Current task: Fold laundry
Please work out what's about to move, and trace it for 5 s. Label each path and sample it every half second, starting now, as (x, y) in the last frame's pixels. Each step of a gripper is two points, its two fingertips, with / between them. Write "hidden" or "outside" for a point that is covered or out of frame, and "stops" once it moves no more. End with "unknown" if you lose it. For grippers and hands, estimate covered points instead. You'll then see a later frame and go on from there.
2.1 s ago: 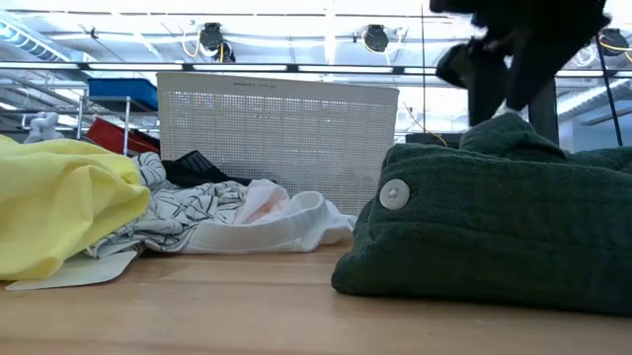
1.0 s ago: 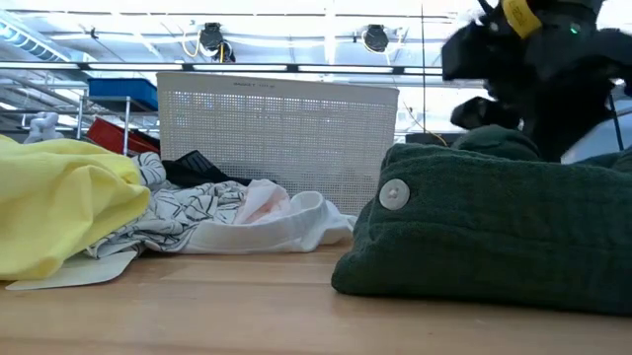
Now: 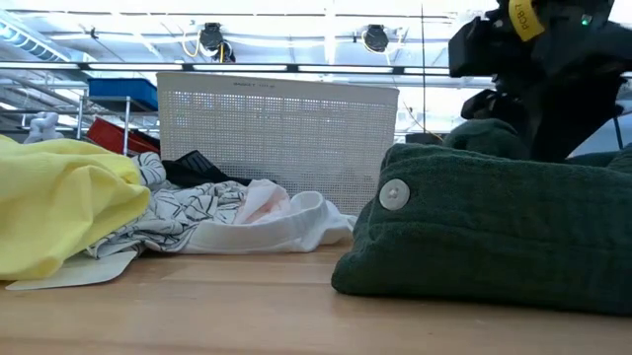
dark green button-up shirt: (502, 225) (502, 226) (502, 228) (498, 228) (476, 213) (458, 141) (475, 128) (474, 147) (468, 173) (463, 200) (452, 196)
robot's right gripper: (523, 187)/(496, 186) (493, 217)/(472, 215) (513, 264)/(497, 260) (502, 263)/(501, 263) (428, 167)/(428, 167) outside outside outside outside outside (373, 124)/(373, 124)

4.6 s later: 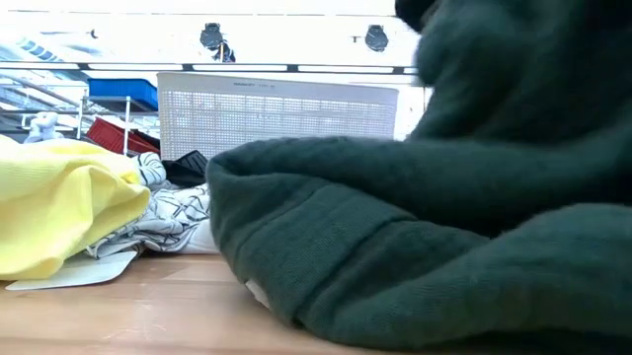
dark green button-up shirt: (462, 205) (449, 194) (445, 198) (436, 204) (434, 207) (416, 133) (458, 106) (517, 97) (524, 144) (476, 184) (464, 191)
robot's right gripper: (525, 18)/(525, 18) (365, 151)/(364, 151) (357, 170)/(337, 157) (336, 219)/(312, 203) (354, 233)/(345, 228) outside outside outside outside outside outside

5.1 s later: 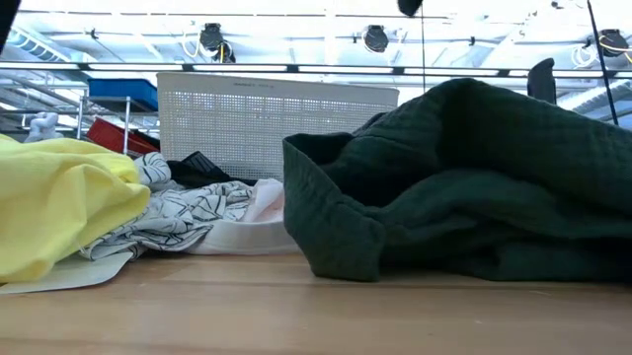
dark green button-up shirt: (464, 191) (461, 196) (458, 200) (446, 191) (428, 173) (410, 155) (399, 152) (399, 156) (404, 161) (401, 175) (400, 177)
robot's left gripper: outside outside (588, 181)/(600, 194) (611, 41)/(612, 40) outside outside outside outside stops
robot's right gripper: outside outside outside outside outside outside (530, 132)/(512, 133) (531, 201)/(504, 194) outside outside (599, 117)/(535, 119)

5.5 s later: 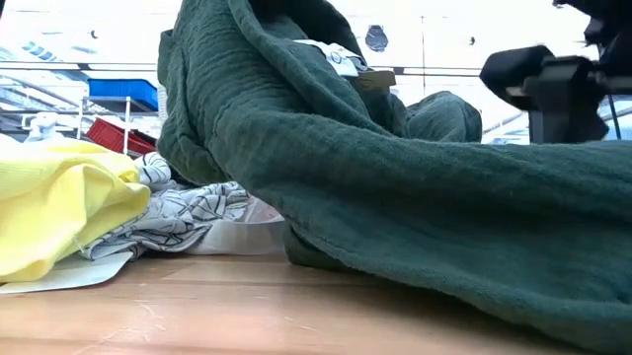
dark green button-up shirt: (400, 177) (400, 180) (412, 163) (424, 146) (413, 153) (396, 165) (393, 169) (389, 174) (384, 178) (382, 181) (407, 169)
robot's right gripper: (607, 226)/(541, 205) (530, 224)/(501, 206) (499, 130)/(499, 130) outside outside outside outside outside outside/(615, 155) (615, 180)/(609, 176) (563, 66)/(563, 66)

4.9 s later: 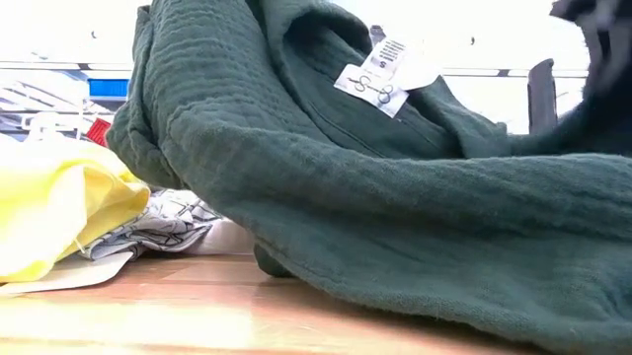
dark green button-up shirt: (385, 177) (496, 136) (519, 94) (431, 108) (411, 110) (375, 115) (358, 153) (338, 189) (301, 213) stops
robot's left gripper: outside outside outside outside outside outside outside (298, 66)/(298, 64) (312, 41)/(311, 24) outside outside
robot's right gripper: (577, 124)/(577, 124) outside outside outside outside outside outside outside outside outside outside

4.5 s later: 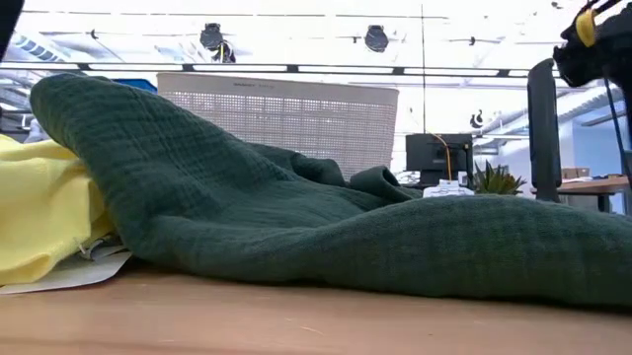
dark green button-up shirt: (301, 213) (301, 213) (301, 213) (307, 212) (314, 211) (319, 216) (324, 221) (358, 230) (382, 234) (406, 232) (492, 235)
robot's left gripper: outside outside outside outside outside outside (583, 165)/(629, 160) (586, 221)/(625, 217) outside (559, 171)/(583, 165) (627, 93)/outside

